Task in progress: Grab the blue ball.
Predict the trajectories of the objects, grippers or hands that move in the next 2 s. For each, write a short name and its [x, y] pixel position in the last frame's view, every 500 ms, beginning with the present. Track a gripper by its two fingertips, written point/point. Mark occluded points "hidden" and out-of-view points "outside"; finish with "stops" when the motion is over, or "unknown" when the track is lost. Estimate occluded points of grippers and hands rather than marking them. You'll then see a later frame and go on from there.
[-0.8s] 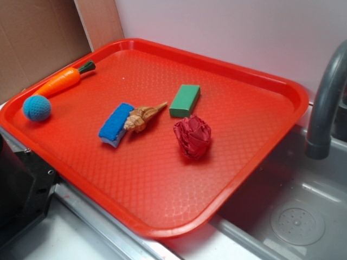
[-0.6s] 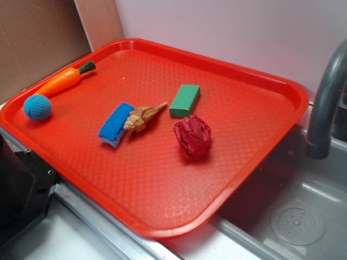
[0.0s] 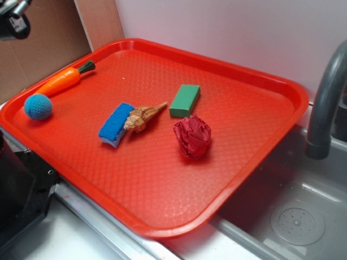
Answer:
blue crocheted ball: [38, 107] [39, 104] [45, 93] [51, 82] [56, 71]
robot's right gripper: outside/[19, 36] outside/[29, 63] [11, 105]/[49, 98] [45, 105]/[67, 102] [57, 71]/[72, 70]

